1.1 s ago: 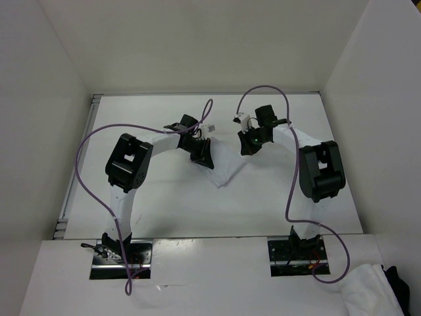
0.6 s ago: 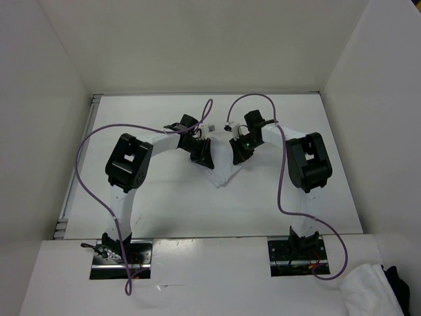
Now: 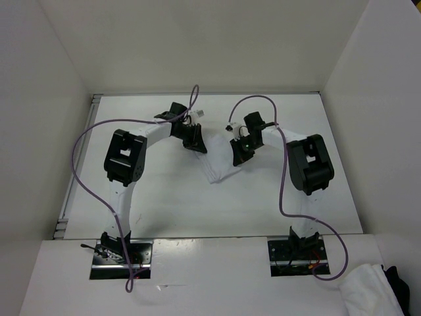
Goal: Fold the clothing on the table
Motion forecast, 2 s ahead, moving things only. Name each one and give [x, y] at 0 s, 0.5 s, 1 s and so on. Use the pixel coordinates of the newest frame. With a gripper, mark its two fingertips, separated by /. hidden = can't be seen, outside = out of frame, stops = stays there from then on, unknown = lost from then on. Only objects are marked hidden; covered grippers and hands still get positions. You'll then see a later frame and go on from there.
robot's left gripper: [206, 152]/[206, 152] [204, 140]/[204, 140] [209, 156]/[209, 156] [194, 163]/[194, 163] [195, 144]/[195, 144]
robot's right gripper: [234, 165]/[234, 165] [229, 154]/[231, 153] [235, 144]/[236, 143] [240, 137]/[240, 136] [242, 136]/[242, 136]

